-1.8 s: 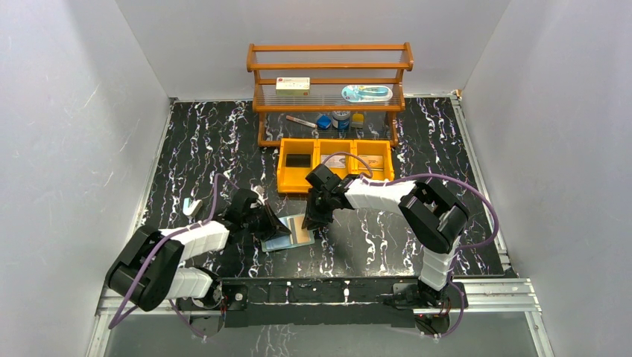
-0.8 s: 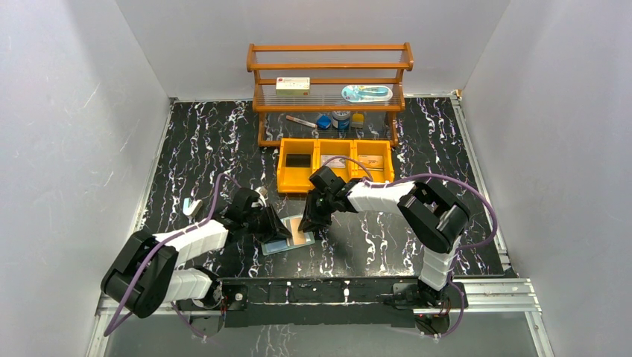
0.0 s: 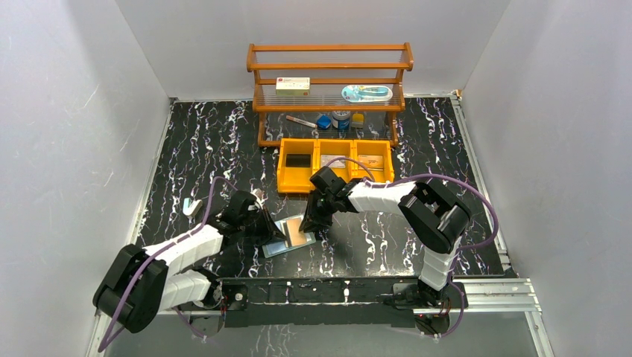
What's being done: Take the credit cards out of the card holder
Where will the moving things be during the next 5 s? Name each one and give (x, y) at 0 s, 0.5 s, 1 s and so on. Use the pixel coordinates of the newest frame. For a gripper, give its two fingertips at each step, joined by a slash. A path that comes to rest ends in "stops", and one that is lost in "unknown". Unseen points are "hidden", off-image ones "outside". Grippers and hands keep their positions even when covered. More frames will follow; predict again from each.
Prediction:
gold credit card with black stripe: (294, 233) (293, 233) (293, 232) (295, 232) (296, 232) (293, 232) (281, 232) (282, 218) (295, 206) (304, 201) (304, 199)
left gripper: (282, 242)/(286, 239) (280, 241)/(283, 238) (280, 239)/(284, 236) (282, 239)/(287, 236) (285, 240)/(290, 236) (283, 240)/(286, 237) (275, 239)/(278, 236) (276, 224)/(279, 221) (288, 213)/(291, 210) (297, 207)/(299, 205) (297, 206)/(299, 204)
right gripper: (300, 231)/(305, 233) (300, 231)/(305, 233) (295, 227)/(303, 229) (293, 230)/(300, 232) (294, 231)/(301, 233) (294, 232)/(301, 235) (296, 231)/(303, 234) (296, 217)/(308, 222) (302, 201)/(313, 208) (302, 196)/(310, 201) (304, 196)/(308, 200)

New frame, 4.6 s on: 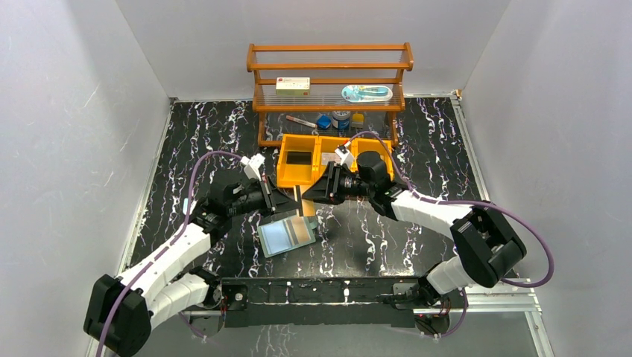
gold credit card with black stripe: (304, 201) (303, 199) (307, 197) (333, 181) (363, 163) hidden hidden hidden hidden hidden hidden
left gripper: (297, 207)/(299, 204) (297, 206)/(299, 203) (297, 204)/(284, 190) (295, 203)/(269, 178) (292, 203)/(264, 176) (290, 204)/(262, 177) stops
right gripper: (302, 196)/(309, 200) (304, 196)/(308, 199) (308, 195)/(311, 197) (331, 180)/(334, 183) (360, 162)/(365, 166) (366, 162)/(372, 166) (366, 162)/(372, 165) (365, 161)/(370, 164) (362, 161)/(368, 163) (362, 163)/(368, 166) (362, 164)/(373, 167)

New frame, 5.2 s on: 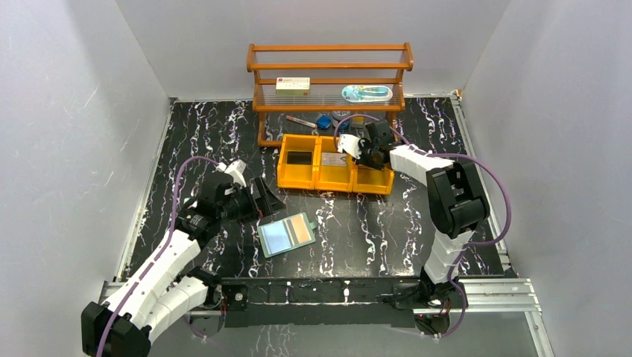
left gripper: (285, 206)/(259, 178) (284, 207)/(259, 179) (282, 212)/(258, 182) (279, 218)/(257, 186) (276, 225)/(257, 193) (272, 234)/(266, 215) (269, 243)/(275, 240) stops
right gripper: (362, 164)/(375, 168) (358, 150)/(374, 151) (340, 165)/(357, 165) (309, 204)/(326, 207) (298, 224)/(312, 226) (298, 229)/(309, 230) (300, 229)/(307, 229) (292, 225)/(298, 225) (289, 226)/(296, 226) (296, 226)/(307, 226) (301, 227)/(309, 227)

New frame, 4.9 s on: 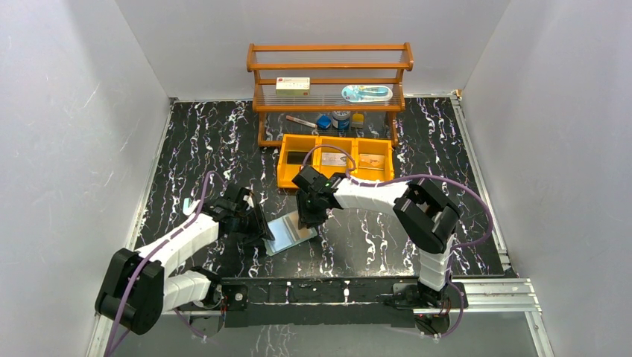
second gold credit card: (299, 226) (300, 226) (300, 226) (300, 226) (300, 226) (298, 225) (297, 222) (291, 223) (287, 232) stops
right gripper: (300, 228)/(308, 228) (303, 225)/(310, 226) (301, 225)/(309, 226) (300, 225)/(307, 225) (302, 225)/(309, 225) (300, 227)/(307, 227) (292, 225)/(298, 225) (285, 228)/(292, 228) (285, 233)/(293, 234) (292, 228)/(300, 229) (290, 230)/(298, 231)

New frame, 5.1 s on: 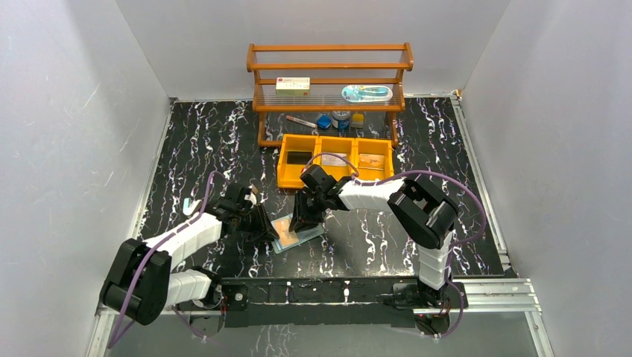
second gold credit card: (286, 233) (288, 232) (294, 230) (301, 228) (306, 227) (307, 227) (304, 228) (304, 228) (303, 229) (321, 209) (358, 170)
left gripper: (274, 241)/(279, 237) (274, 241)/(279, 238) (274, 242)/(279, 239) (276, 237)/(283, 233) (282, 223)/(293, 219) (292, 230)/(300, 226) (294, 233)/(299, 230) (294, 234)/(299, 232) (294, 235)/(298, 233) (290, 233)/(297, 230) (284, 227)/(296, 222)
right gripper: (289, 231)/(297, 232) (293, 230)/(299, 231) (300, 228)/(304, 229) (307, 226)/(311, 228) (312, 226)/(316, 228) (312, 225)/(316, 228) (309, 227)/(313, 229) (307, 227)/(311, 229) (306, 228)/(310, 230) (322, 210)/(326, 213) (355, 173)/(359, 179)

